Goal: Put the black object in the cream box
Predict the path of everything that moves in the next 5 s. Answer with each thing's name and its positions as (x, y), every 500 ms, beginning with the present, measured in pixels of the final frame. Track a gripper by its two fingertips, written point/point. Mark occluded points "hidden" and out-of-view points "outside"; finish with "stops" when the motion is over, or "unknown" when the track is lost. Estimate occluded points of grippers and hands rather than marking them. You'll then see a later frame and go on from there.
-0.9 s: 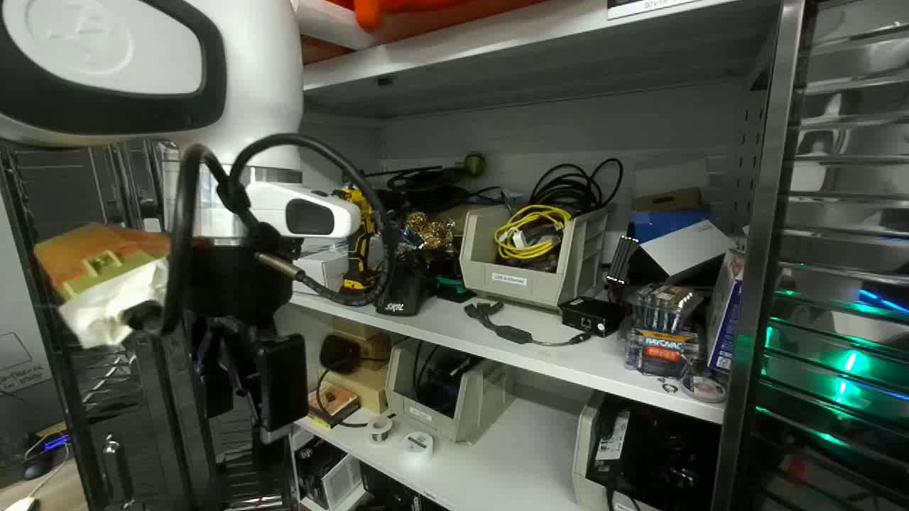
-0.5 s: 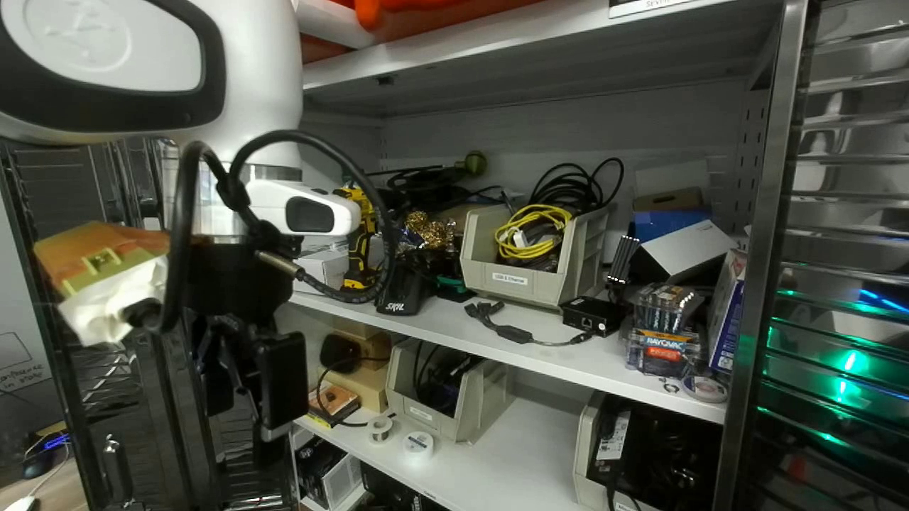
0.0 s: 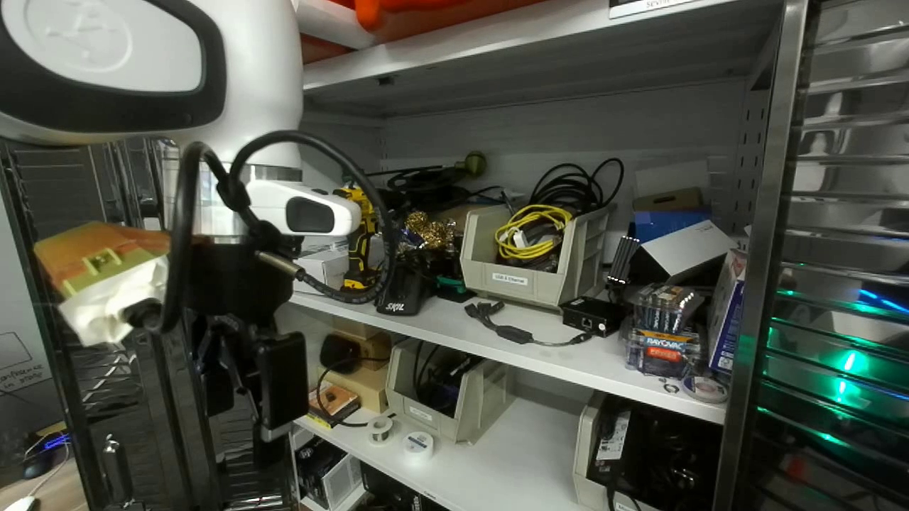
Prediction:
gripper: (271, 460)/(223, 413) (271, 462)/(223, 415) (342, 421)/(287, 391) (433, 375)/(381, 357) (485, 366)/(447, 345) (508, 354)/(485, 330) (507, 344)/(495, 319) (513, 338)/(505, 313) (521, 349)/(513, 324) (523, 343)/(518, 329) (521, 341)/(517, 332)

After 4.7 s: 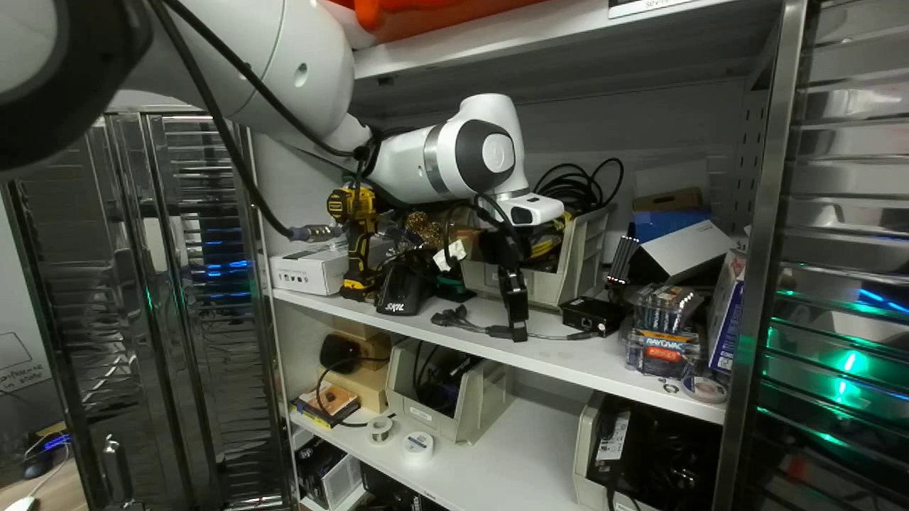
black cable adapter: (507, 329) (505, 325) (508, 310) (519, 279) (528, 241) (530, 215) (527, 202) (527, 204) (537, 225) (540, 238) (541, 247)
gripper: (522, 341)/(518, 331) (520, 341)/(516, 332) (528, 320)/(525, 308) (533, 285)/(531, 271) (532, 239)/(527, 225) (532, 219)/(525, 206) (531, 194)/(522, 184) (537, 205)/(528, 198) (554, 201)/(538, 194) (550, 200)/(522, 191) (530, 231)/(500, 219)

